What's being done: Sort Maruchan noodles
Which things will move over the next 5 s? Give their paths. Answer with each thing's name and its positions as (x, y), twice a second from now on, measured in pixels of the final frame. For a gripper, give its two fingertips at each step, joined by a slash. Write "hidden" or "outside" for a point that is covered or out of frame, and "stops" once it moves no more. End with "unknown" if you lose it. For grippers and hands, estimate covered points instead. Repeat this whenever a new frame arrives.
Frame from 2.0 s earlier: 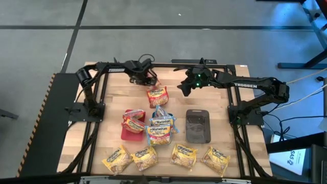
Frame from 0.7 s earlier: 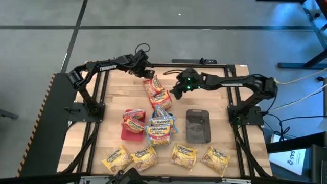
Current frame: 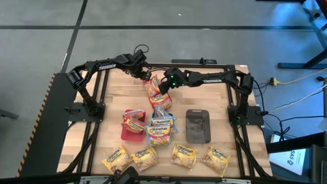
red Maruchan noodle packet: (153, 86) (153, 86) (152, 86) (152, 87) (151, 87) (151, 87) (150, 84) (145, 96) (140, 108) (136, 120) (137, 132)
robot's left gripper: (142, 78)/(146, 79) (144, 82)/(148, 83) (145, 81)/(149, 83) (147, 84)/(150, 85) (147, 86)/(151, 87) (147, 85)/(150, 86) (131, 74)/(136, 75) (120, 73)/(125, 75) (117, 74)/(122, 76) stops
robot's right gripper: (159, 86)/(164, 83) (159, 88)/(164, 86) (157, 91)/(161, 90) (156, 91)/(159, 89) (158, 89)/(158, 89) (156, 85)/(157, 85) (152, 86)/(152, 86) (144, 91)/(144, 91) (139, 111)/(139, 111) (138, 125)/(138, 125) (138, 131)/(138, 131)

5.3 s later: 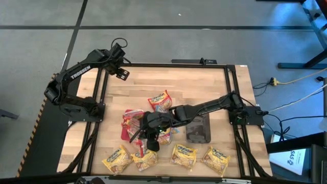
red Maruchan noodle packet: (138, 140) (135, 139) (135, 141) (135, 136) (133, 131) stops
robot's right gripper: (138, 138)/(138, 138) (136, 136)/(136, 136) (134, 137)/(134, 137) (135, 133)/(135, 133) (132, 124)/(132, 124) (136, 124)/(136, 124) (136, 131)/(137, 127) (132, 133)/(133, 128) (139, 136)/(140, 132) (139, 133)/(140, 131) (139, 131)/(139, 129)

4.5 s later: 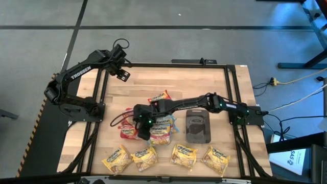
red Maruchan noodle packet: (160, 101) (160, 101) (160, 101) (160, 101) (160, 101) (160, 102) (161, 102) (157, 101) (151, 99) (144, 96) (136, 106)
robot's right gripper: (139, 133)/(140, 131) (139, 131)/(139, 129) (136, 131)/(137, 129) (142, 114)/(142, 112) (162, 91)/(163, 89) (163, 92)/(164, 90) (165, 96)/(168, 90) (164, 98)/(166, 95) (161, 95)/(161, 94) (151, 87)/(151, 87) (141, 97)/(141, 97)

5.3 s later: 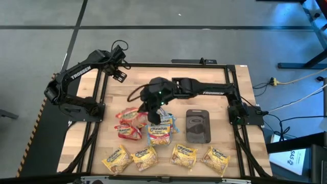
red Maruchan noodle packet: (131, 117) (123, 120) (124, 121) (126, 123) (126, 124) stops
robot's right gripper: (137, 110)/(137, 110) (129, 116)/(129, 116) (128, 117)/(128, 117) (135, 126)/(135, 126) (136, 126)/(136, 126) (137, 133)/(138, 127) (129, 125)/(130, 119) (127, 121)/(128, 117) (123, 120)/(123, 119) (125, 123)/(125, 123) (128, 125)/(128, 125)

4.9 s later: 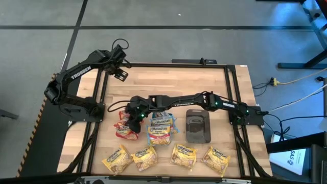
robot's left gripper: (115, 72)/(119, 75) (114, 73)/(118, 75) (114, 73)/(118, 75) (114, 73)/(118, 75) (109, 83)/(113, 86) (123, 84)/(125, 86) (143, 94)/(143, 97) (155, 102)/(156, 106) (157, 101)/(158, 105) (160, 104)/(160, 108) (161, 106)/(161, 110)
robot's right gripper: (128, 125)/(128, 125) (131, 122)/(131, 122) (129, 119)/(129, 119) (133, 110)/(134, 110) (172, 97)/(172, 97) (184, 97)/(184, 96) (181, 106)/(181, 106) (179, 108)/(180, 108) (175, 119)/(177, 113) (173, 119)/(174, 114) (171, 121)/(172, 116)

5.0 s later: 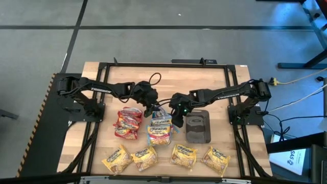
blue Maruchan noodle packet: (159, 135) (160, 136) (164, 137) (167, 138) (167, 138) (168, 138) (166, 140) (164, 140) (161, 142) stops
blue Maruchan noodle packet: (163, 117) (163, 118) (163, 119) (163, 120) (164, 121) stops
blue plastic tray: (162, 127) (162, 128) (163, 130) (164, 132) (164, 132) (165, 132) (164, 133) stops
robot's left gripper: (161, 106)/(161, 110) (160, 111)/(160, 113) (159, 116)/(159, 116) (159, 117)/(159, 117) (158, 121)/(158, 121) (158, 124)/(158, 124) (157, 123)/(157, 123) (157, 123)/(157, 124) (156, 120)/(156, 122) (157, 114)/(158, 116) (155, 125)/(155, 126)

